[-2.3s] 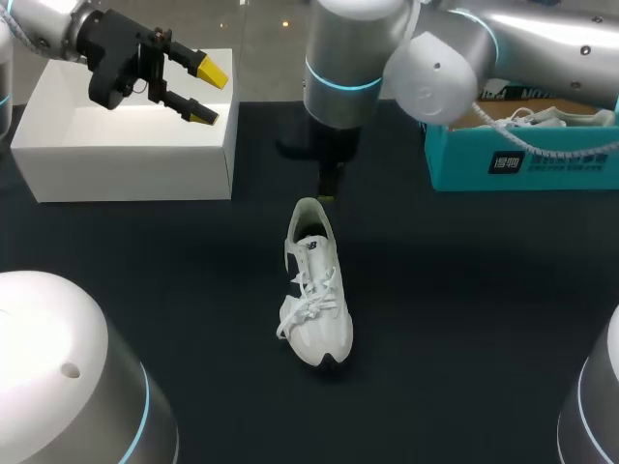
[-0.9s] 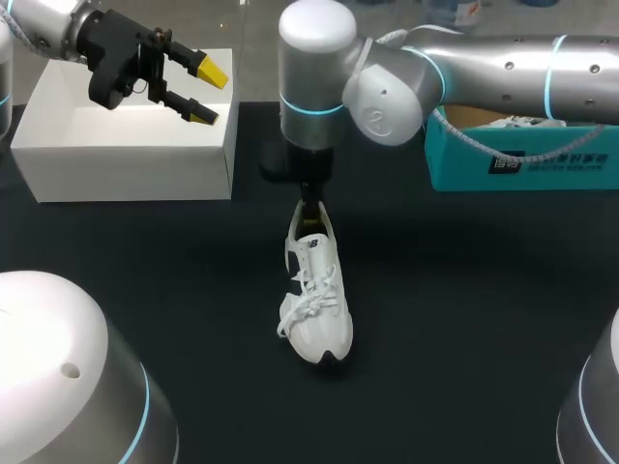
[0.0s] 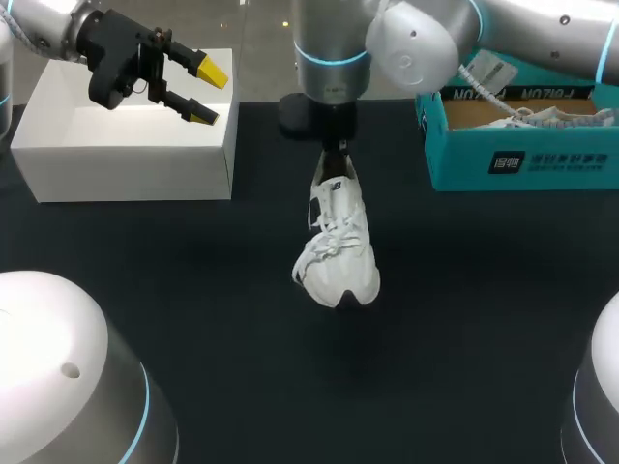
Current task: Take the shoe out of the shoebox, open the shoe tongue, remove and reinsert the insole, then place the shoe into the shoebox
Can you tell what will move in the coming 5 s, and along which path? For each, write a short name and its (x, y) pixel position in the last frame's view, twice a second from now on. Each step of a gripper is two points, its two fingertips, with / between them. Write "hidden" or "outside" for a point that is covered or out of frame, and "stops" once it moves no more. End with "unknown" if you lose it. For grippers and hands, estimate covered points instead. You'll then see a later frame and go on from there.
white sneaker: (338, 232) (368, 177) (369, 166) (366, 153) (446, 111) (516, 98) (555, 89) (586, 79) (607, 67) (611, 52) (587, 48)
robot's right gripper: (334, 173)/(333, 169) (368, 100)/(368, 94) (367, 84)/(367, 79) (370, 74)/(370, 68) (438, 38)/(437, 32) (520, 31)/(520, 26) (525, 31)/(524, 26) (562, 10)/(562, 5) (598, 3)/outside outside outside

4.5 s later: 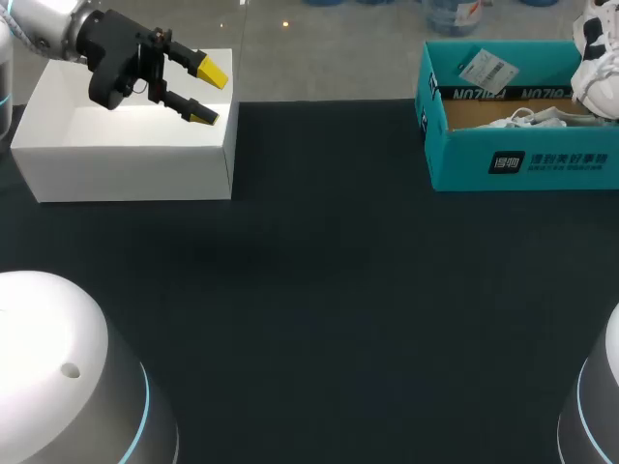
white sneaker: (610, 51) (585, 47) (558, 36) (540, 22) (538, 27) (537, 44) (537, 61) (534, 77) (527, 92) (525, 100) (525, 101)
robot's right gripper: outside outside outside outside outside outside (609, 43)/(615, 41) (607, 62)/(612, 61) (595, 85)/(599, 84) (586, 90)/(603, 86) (570, 65)/(614, 55)

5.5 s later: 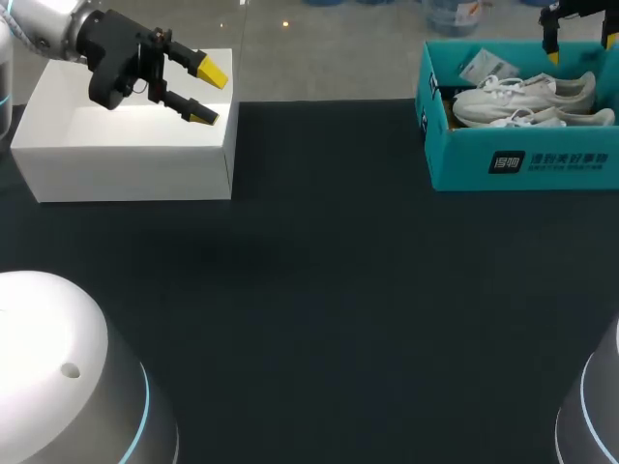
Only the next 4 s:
robot's left gripper: (224, 85)/(216, 119) (228, 69)/(219, 106) (254, 30)/(235, 77) (242, 11)/(229, 66) (234, 8)/(237, 64) (232, 7)/(245, 50) outside/(239, 25) (176, 39)/(217, 49) (140, 81)/(189, 80)
robot's right gripper: (558, 64)/(602, 49) (553, 87)/(598, 71) (554, 88)/(599, 72) (555, 89)/(600, 73) (555, 89)/(600, 73) (555, 89)/(600, 73) (556, 85)/(602, 69) (565, 82)/(611, 67) (574, 80)/outside

